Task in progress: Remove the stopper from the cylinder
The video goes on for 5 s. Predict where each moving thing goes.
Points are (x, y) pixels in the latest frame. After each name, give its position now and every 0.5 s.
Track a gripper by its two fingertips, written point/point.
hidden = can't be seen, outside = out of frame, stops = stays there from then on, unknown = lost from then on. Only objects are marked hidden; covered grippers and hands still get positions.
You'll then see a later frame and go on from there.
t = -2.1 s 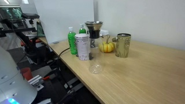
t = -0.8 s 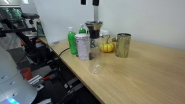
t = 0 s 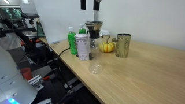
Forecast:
gripper: (96, 11)/(83, 10) (93, 11)/(81, 11) (96, 13)/(84, 13) (96, 16)/(84, 15) (94, 16)/(83, 15) (91, 20)/(85, 20) (95, 21)/(87, 21) (95, 22)/(90, 22) (95, 22)/(91, 22) (96, 21)/(92, 21) (98, 21)/(93, 20)

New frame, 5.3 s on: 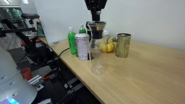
round metal stopper with black seal: (97, 27) (97, 27) (97, 27) (97, 27) (97, 27) (99, 21) (102, 15) (107, 8) (118, 15) (115, 42) (109, 60)
gripper: (97, 21)/(94, 21) (98, 21)/(94, 21) (98, 22)/(94, 22) (98, 24)/(93, 24) (96, 26)/(94, 25) (95, 26)/(94, 25) (98, 18)/(98, 18) (105, 4)/(104, 4) (118, 10)/(117, 10) (113, 38)/(112, 38) (107, 57)/(106, 56)

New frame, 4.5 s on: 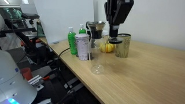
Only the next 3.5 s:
round metal stopper with black seal: (116, 40) (109, 59) (110, 70) (112, 80) (115, 85) stops
gripper: (114, 37)/(113, 36) (107, 56)/(106, 55) (108, 67)/(108, 66) (110, 79)/(110, 78) (115, 82)/(115, 81) (118, 83)/(117, 74) (131, 65)/(125, 50) (136, 21)/(126, 14)

